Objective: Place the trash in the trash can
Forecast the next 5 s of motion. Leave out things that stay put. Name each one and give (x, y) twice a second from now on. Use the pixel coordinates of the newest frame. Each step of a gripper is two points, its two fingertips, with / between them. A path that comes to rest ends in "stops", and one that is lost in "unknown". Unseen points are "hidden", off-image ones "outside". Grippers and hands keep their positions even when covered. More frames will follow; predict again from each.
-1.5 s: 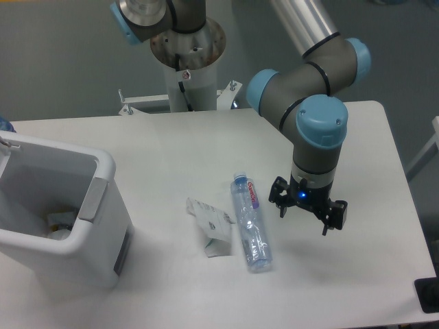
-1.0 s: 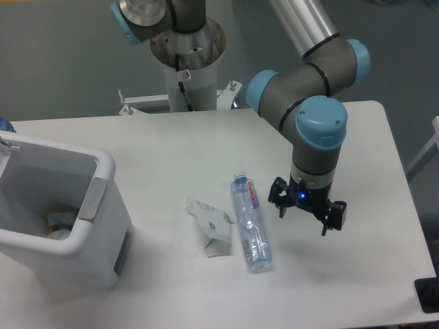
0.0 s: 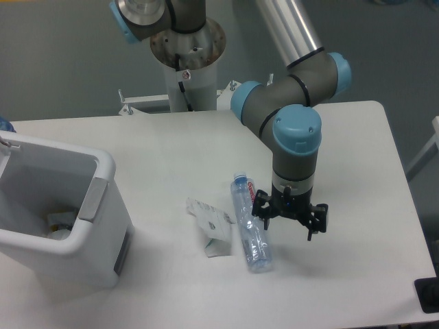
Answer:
crumpled white wrapper: (212, 227) (212, 227) (212, 227) (212, 227) (212, 227) (209, 231) (200, 237) (181, 243) (178, 263) (141, 268) (68, 233)
gripper: (309, 236)/(269, 227) (282, 243)/(244, 232) (245, 226)/(209, 215) (225, 226)/(190, 215) (221, 227)/(186, 218) (217, 229)/(183, 220) (199, 227)/(199, 227) (193, 231)/(193, 231) (194, 249)/(194, 249) (173, 252)/(173, 252) (87, 223)/(87, 223)

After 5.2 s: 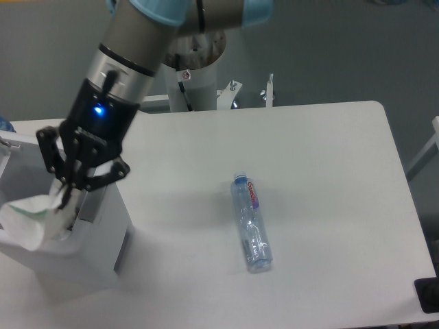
crumpled white wrapper: (36, 218) (53, 222) (61, 225) stops
gripper: (61, 204)/(61, 204) (62, 195)/(32, 178) (98, 200)/(46, 173) (235, 221)/(185, 207) (294, 232)/(249, 229) (305, 236)/(262, 234) (296, 236)/(256, 233) (292, 241)/(252, 238) (285, 253)/(246, 251) (285, 256)/(247, 256) (279, 256)/(254, 256)

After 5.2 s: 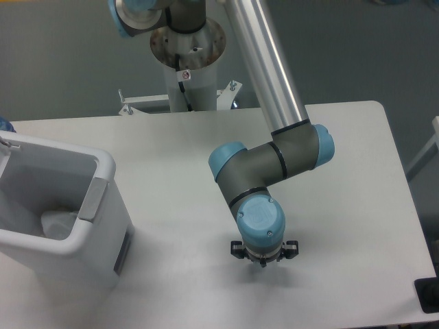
crumpled white wrapper: (60, 225) (60, 225) (60, 225) (60, 225) (60, 225) (60, 225) (60, 225) hidden (54, 211) stops
clear plastic bottle: hidden (251, 223) (252, 222) (223, 226) (169, 204) (95, 196) (39, 197) (55, 214) (65, 221) stops
gripper: (278, 257)/(255, 257) (278, 261)/(253, 260) (280, 260)/(254, 259) (256, 263)/(225, 259) (201, 235)/(167, 223) (112, 221)/(74, 202) (58, 221)/(20, 200) (23, 240)/outside (37, 232)/outside (214, 242)/(157, 221) (302, 235)/(253, 220)

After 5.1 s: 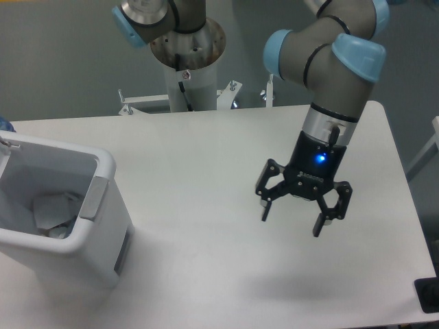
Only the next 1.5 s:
gripper: (312, 235)/(264, 219) (328, 225)/(284, 215) (325, 224)/(283, 214) (323, 221)/(284, 208)

